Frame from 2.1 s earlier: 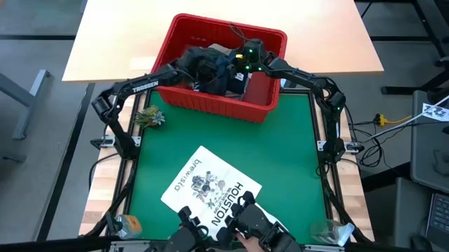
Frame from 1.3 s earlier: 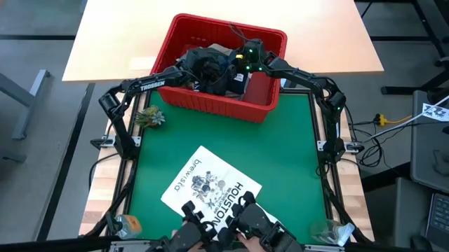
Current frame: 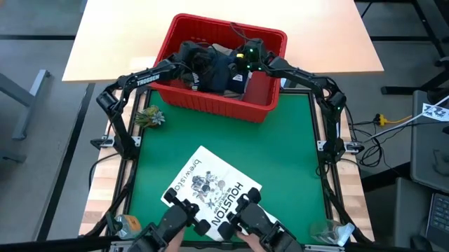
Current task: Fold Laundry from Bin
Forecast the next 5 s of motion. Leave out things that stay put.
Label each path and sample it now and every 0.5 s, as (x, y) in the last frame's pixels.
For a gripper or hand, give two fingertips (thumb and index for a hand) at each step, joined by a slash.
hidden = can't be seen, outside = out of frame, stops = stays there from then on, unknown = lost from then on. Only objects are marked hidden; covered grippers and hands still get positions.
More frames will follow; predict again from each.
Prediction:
hand on the left: (184, 228)/(173, 218) (174, 218)/(163, 209) (178, 215)/(166, 208) (182, 216)/(170, 208) (193, 230)/(180, 217) (204, 244)/(189, 226) (206, 246)/(192, 228) (206, 246)/(192, 228) (206, 246)/(192, 228) (206, 246)/(191, 228) (204, 247)/(187, 227)
hand on the right: (238, 233)/(250, 223) (241, 228)/(254, 218) (241, 228)/(254, 218) (242, 228)/(255, 219) (247, 229)/(260, 220) (253, 230)/(265, 220) (257, 234)/(271, 225) (254, 234)/(268, 224) (251, 234)/(264, 224) (248, 234)/(261, 224) (243, 235)/(257, 226)
robot's left gripper: (210, 63)/(210, 63) (199, 57)/(199, 57) (188, 53)/(192, 55) (199, 52)/(203, 53) (210, 47)/(213, 49) (226, 62)/(228, 65) (228, 65)/(230, 68) (228, 65)/(230, 68) (227, 65)/(230, 68) (227, 65)/(230, 68) (223, 68)/(225, 71)
robot's right gripper: (229, 62)/(231, 61) (234, 60)/(240, 57) (235, 60)/(241, 58) (235, 61)/(241, 58) (236, 59)/(242, 56) (241, 54)/(248, 51) (242, 61)/(248, 58) (240, 62)/(245, 60) (236, 62)/(241, 61) (236, 64)/(238, 63) (230, 60)/(230, 60)

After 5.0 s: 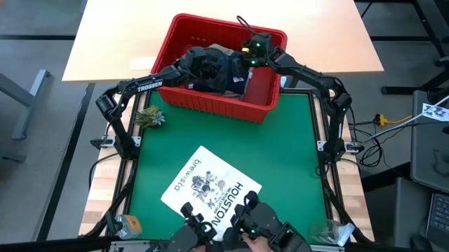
hand on the left: (204, 247)/(187, 227) (204, 247)/(187, 226) (206, 247)/(186, 225) (202, 238)/(185, 223) (192, 231)/(179, 219) (183, 223)/(171, 213) (174, 215)/(163, 207) (167, 209)/(157, 202) (165, 207)/(154, 200) (162, 206)/(150, 199) (175, 226)/(162, 215)
hand on the right: (243, 235)/(257, 226) (240, 238)/(254, 228) (239, 240)/(253, 230) (238, 242)/(253, 231) (237, 244)/(253, 231) (239, 241)/(253, 228) (240, 236)/(253, 226) (241, 234)/(252, 224) (240, 233)/(251, 223) stops
robot's left gripper: (223, 67)/(226, 70) (223, 69)/(226, 72) (221, 66)/(226, 72) (220, 63)/(225, 67) (217, 59)/(217, 60) (207, 55)/(207, 55) (194, 52)/(195, 52) (191, 52)/(192, 53) (187, 50)/(190, 52) (180, 38)/(186, 41) (202, 51)/(206, 54)
robot's right gripper: (230, 60)/(231, 60) (226, 61)/(226, 61) (225, 61)/(226, 61) (223, 63)/(223, 63) (224, 61)/(225, 61) (225, 67)/(229, 65) (230, 73)/(234, 72) (231, 77)/(235, 75) (230, 77)/(233, 76) (229, 77)/(233, 75) (228, 70)/(231, 69)

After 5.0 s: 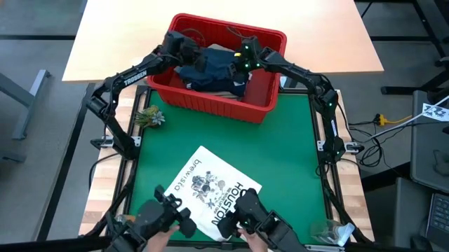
hand on the left: (176, 228)/(163, 216) (173, 232)/(162, 221) (165, 234)/(155, 223) (166, 230)/(156, 220) (173, 223)/(162, 213) (174, 219)/(163, 210) outside outside outside outside outside
hand on the right: (239, 230)/(250, 220) (239, 226)/(250, 216) (240, 225)/(250, 216) (243, 225)/(253, 215) (239, 215)/(250, 207) (243, 211)/(253, 204) outside outside outside outside outside
robot's left gripper: (203, 53)/(207, 56) (200, 65)/(204, 69) (191, 74)/(195, 77) (193, 71)/(197, 74) (198, 56)/(202, 60) (198, 64)/(203, 67) (195, 45)/(200, 49) (169, 34)/(174, 39) (144, 73)/(146, 76) (121, 113)/(121, 113) (131, 135)/(131, 135)
robot's right gripper: (228, 69)/(231, 68) (230, 61)/(234, 60) (233, 73)/(238, 72) (234, 68)/(238, 67) (232, 51)/(236, 50) (236, 59)/(240, 58) (239, 48)/(243, 46) (266, 39)/(270, 36) (300, 66)/(302, 64) (305, 100)/(305, 99) (280, 132)/(280, 131)

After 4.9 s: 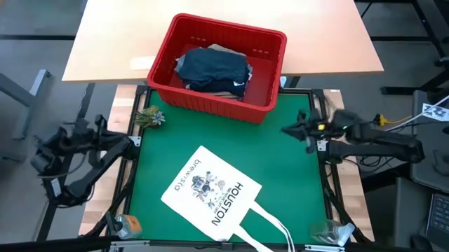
robot's left gripper: (126, 133)/(126, 133) (140, 142)/(140, 142) (135, 146)/(135, 146) (122, 140)/(122, 140) (153, 129)/(153, 129) (173, 137)/(173, 137) (175, 138)/(175, 138) (176, 136)/(176, 136) (178, 136)/(178, 136) (178, 136)/(178, 136) (178, 144)/(178, 144)
robot's right gripper: (284, 126)/(284, 126) (278, 143)/(278, 143) (281, 142)/(281, 141) (283, 136)/(283, 135) (283, 134)/(283, 134) (287, 141)/(287, 140) (290, 140)/(289, 140) (282, 144)/(282, 144) stops

